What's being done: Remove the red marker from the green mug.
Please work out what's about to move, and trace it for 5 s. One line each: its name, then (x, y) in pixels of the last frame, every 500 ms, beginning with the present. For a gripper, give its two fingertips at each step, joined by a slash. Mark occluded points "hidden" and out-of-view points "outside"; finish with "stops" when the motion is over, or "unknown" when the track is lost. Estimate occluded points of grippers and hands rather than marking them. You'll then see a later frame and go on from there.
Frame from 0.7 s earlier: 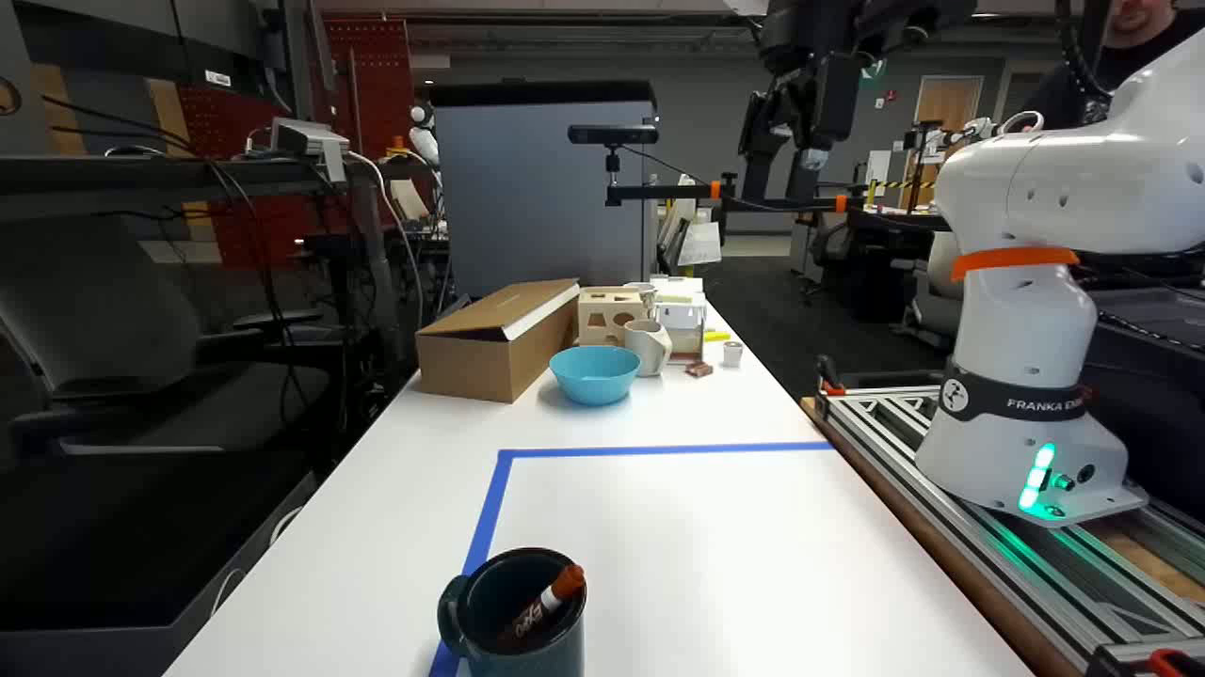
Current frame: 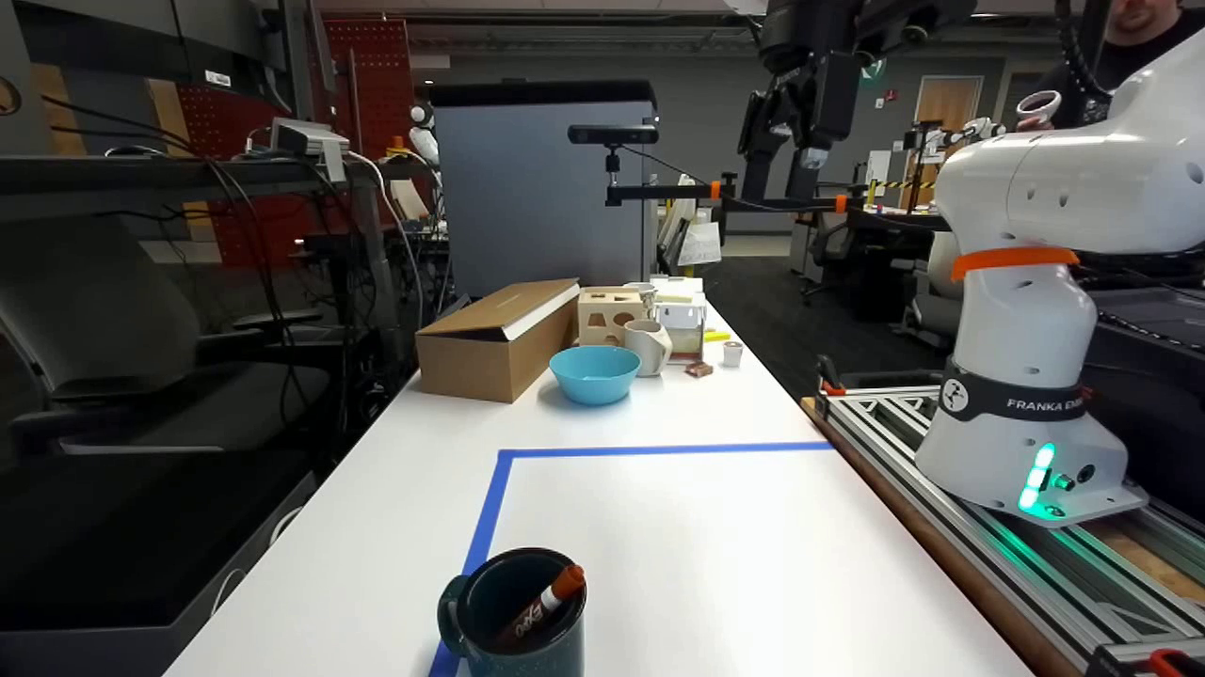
gripper: (750, 202)/(793, 202) (733, 220)/(773, 227) (678, 273)/(711, 292) (643, 339)/(677, 371) (622, 402)/(658, 448) (606, 449)/(645, 505) (582, 486)/(621, 548) (560, 525)/(601, 595) (554, 563)/(577, 606) (545, 565)/(565, 604) (547, 577)/(558, 600)

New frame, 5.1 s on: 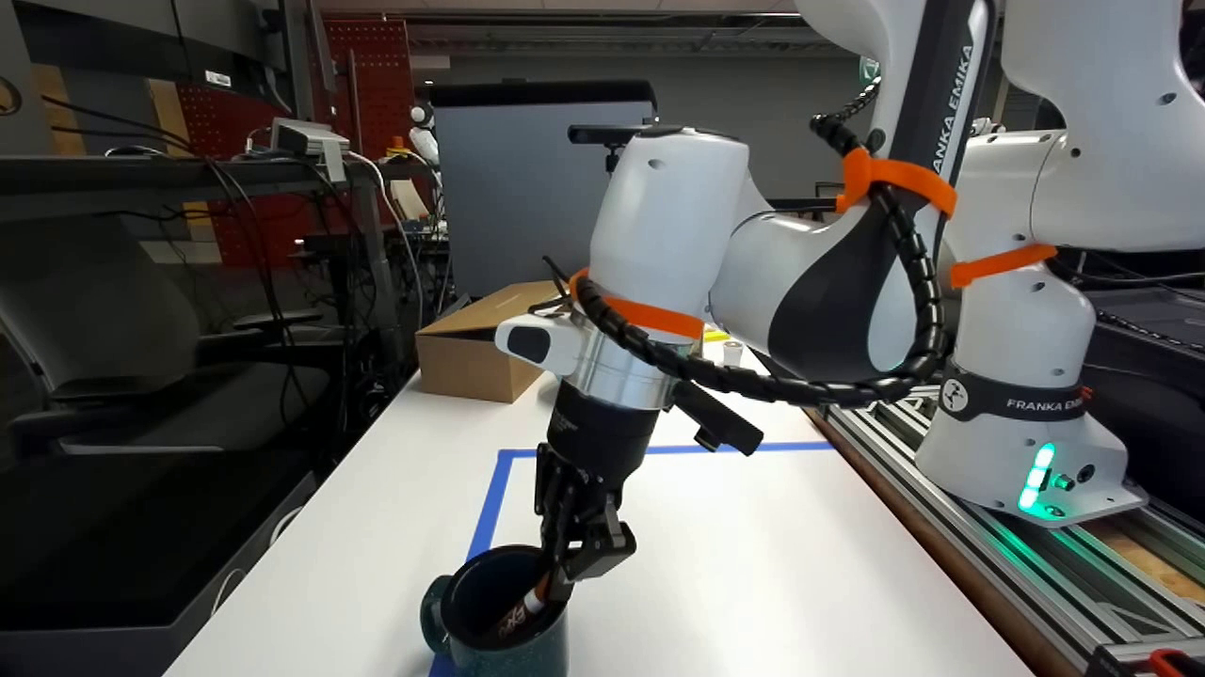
red marker: (522, 611) (517, 604) (510, 574) (562, 502) (574, 437) (583, 393) (583, 431) (604, 467) (615, 486) (620, 504) (619, 503)
gripper: (547, 577)/(556, 596) (543, 566)/(549, 582) (547, 522)/(555, 537) (600, 457)/(608, 471) (627, 379)/(634, 391) (607, 362)/(610, 373) (611, 400)/(614, 411) (632, 439)/(636, 450) (646, 460)/(650, 471) (652, 477)/(657, 490) (653, 472)/(674, 519)

